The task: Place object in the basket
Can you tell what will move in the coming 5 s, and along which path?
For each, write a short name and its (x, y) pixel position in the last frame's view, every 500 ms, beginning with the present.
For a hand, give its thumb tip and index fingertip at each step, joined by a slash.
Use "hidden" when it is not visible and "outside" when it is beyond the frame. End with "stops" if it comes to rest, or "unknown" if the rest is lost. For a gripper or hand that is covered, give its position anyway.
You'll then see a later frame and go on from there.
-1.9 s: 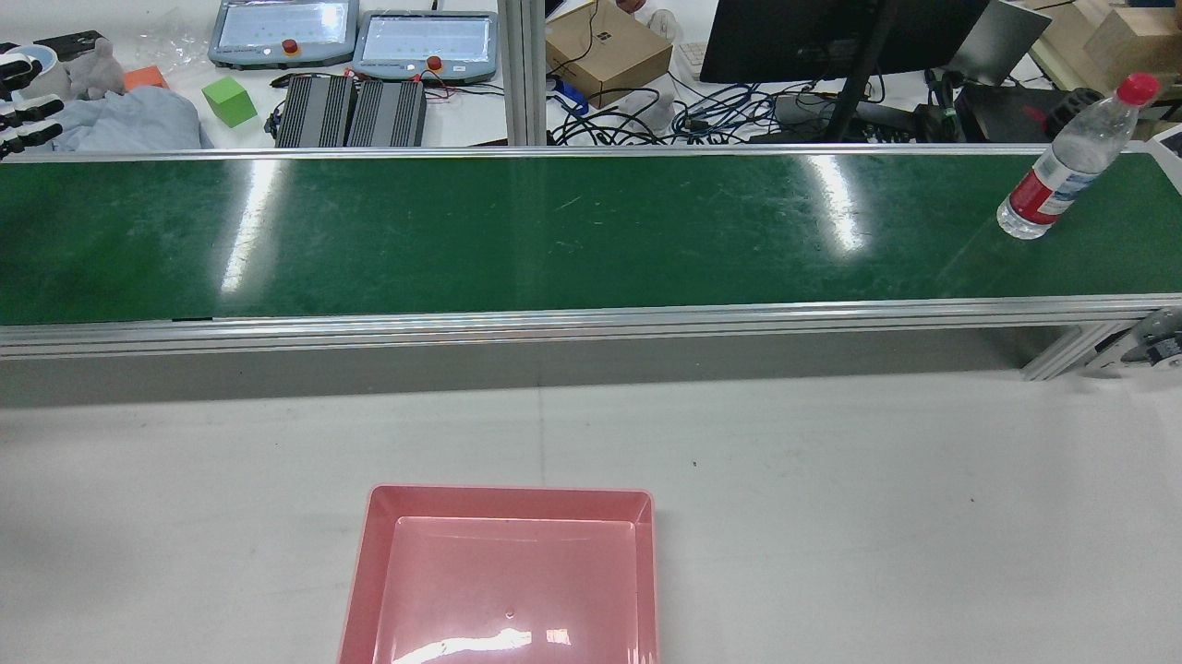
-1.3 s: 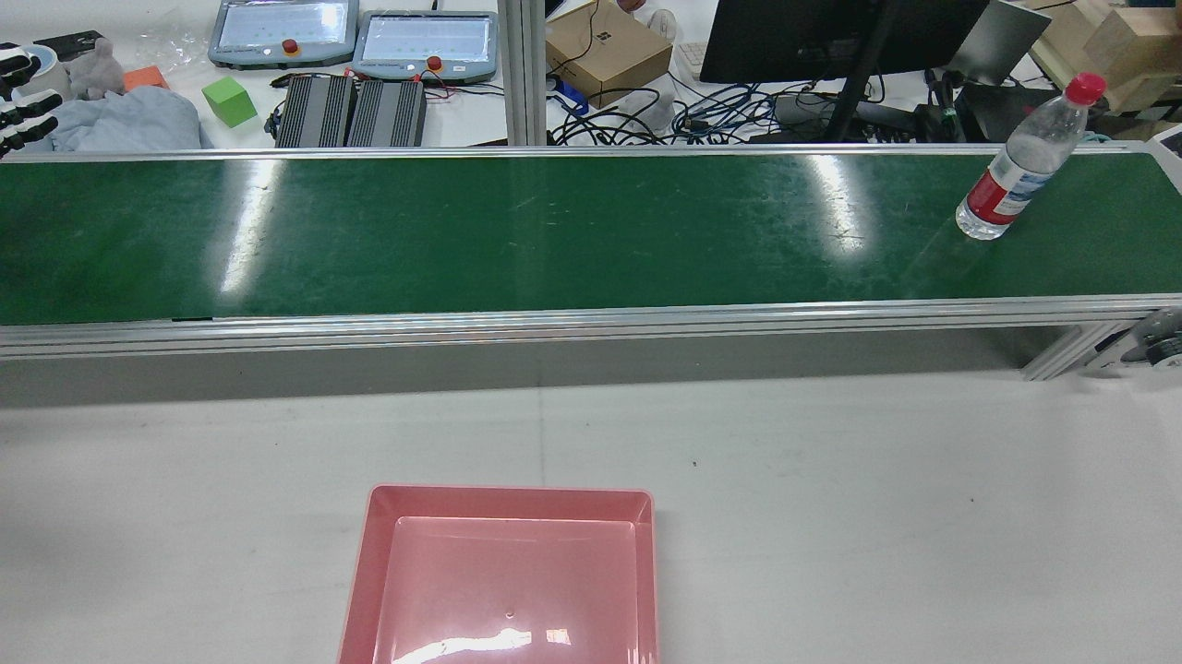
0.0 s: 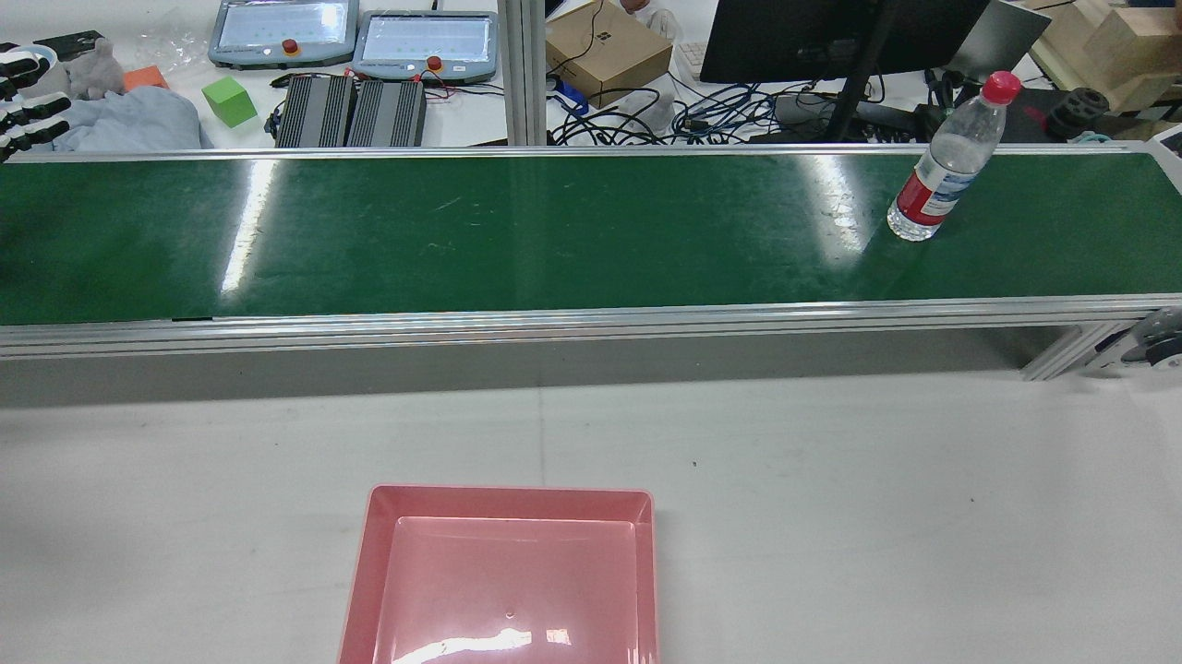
clear water bottle with red cap: (949, 162) (919, 162) (901, 162) (868, 162) (846, 162) (814, 162) (782, 162) (752, 163) (722, 164) (701, 164) (669, 164)

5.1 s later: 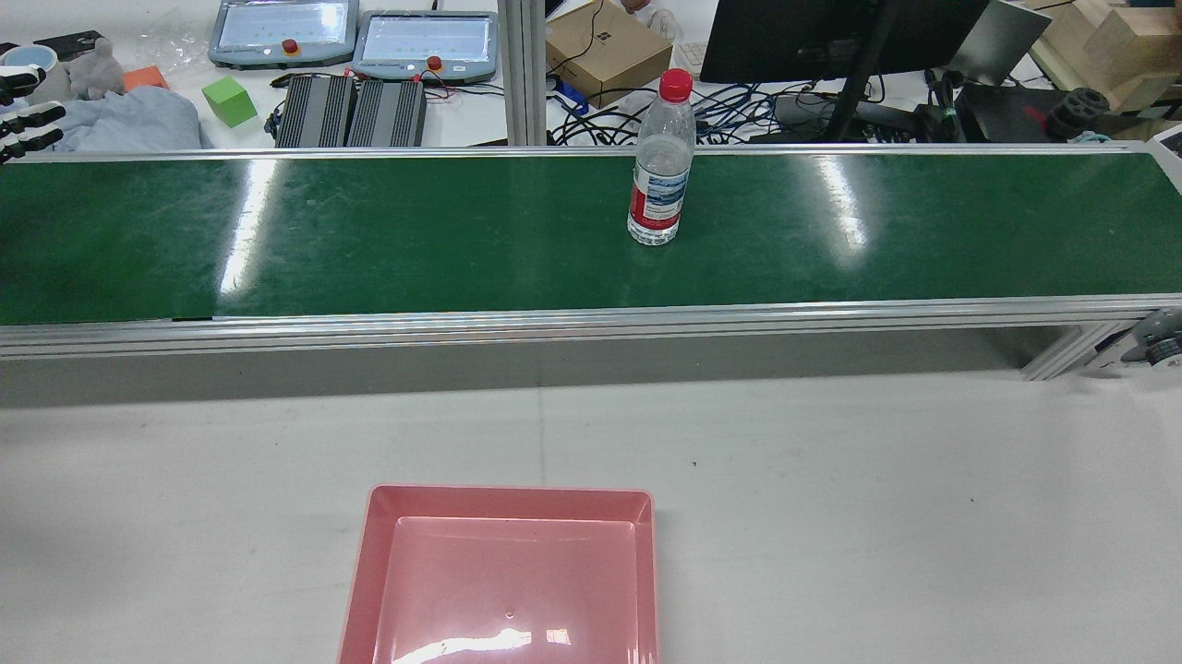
clear water bottle with red cap: (661, 164) (644, 164) (610, 164) (573, 164) (538, 164) (518, 164) (488, 164) (448, 164) (434, 164) (391, 164) (362, 164)
black and white robot hand: (0, 170)/(42, 74) (0, 170)/(37, 72) (0, 163)/(24, 64) (0, 161)/(24, 60) (0, 149)/(45, 30) (17, 165)/(63, 14) (123, 194)/(157, 37) (195, 210)/(224, 60) (207, 212)/(236, 65) (235, 206)/(260, 63) (250, 199)/(275, 57)

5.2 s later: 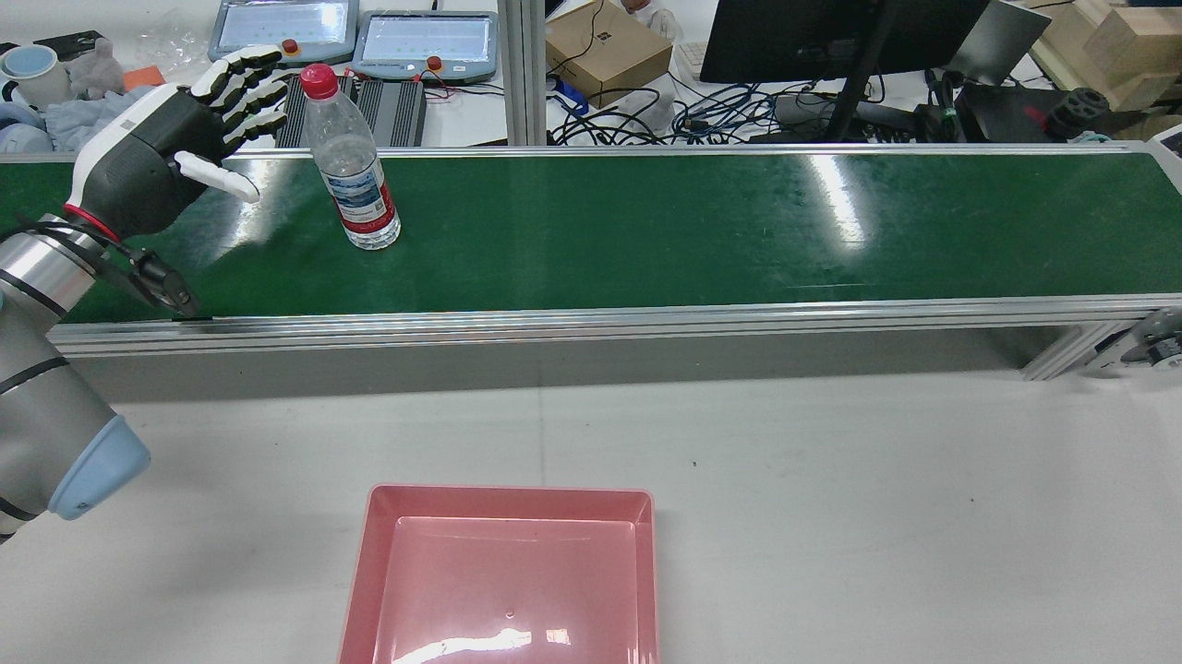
clear water bottle with red cap: (351, 164) (307, 163) (271, 160) (234, 156) (249, 146) (305, 179) (364, 252) (380, 325) (365, 393) (423, 494) (519, 606)
black and white robot hand: (255, 195)/(281, 54) (304, 212)/(305, 92) (309, 194)/(300, 98) (235, 173)/(280, 107) (244, 169)/(296, 111) (320, 218)/(359, 148) (397, 298)/(421, 213) (384, 367)/(441, 270) (357, 421)/(445, 303) (339, 428)/(464, 285) (340, 458)/(479, 280)

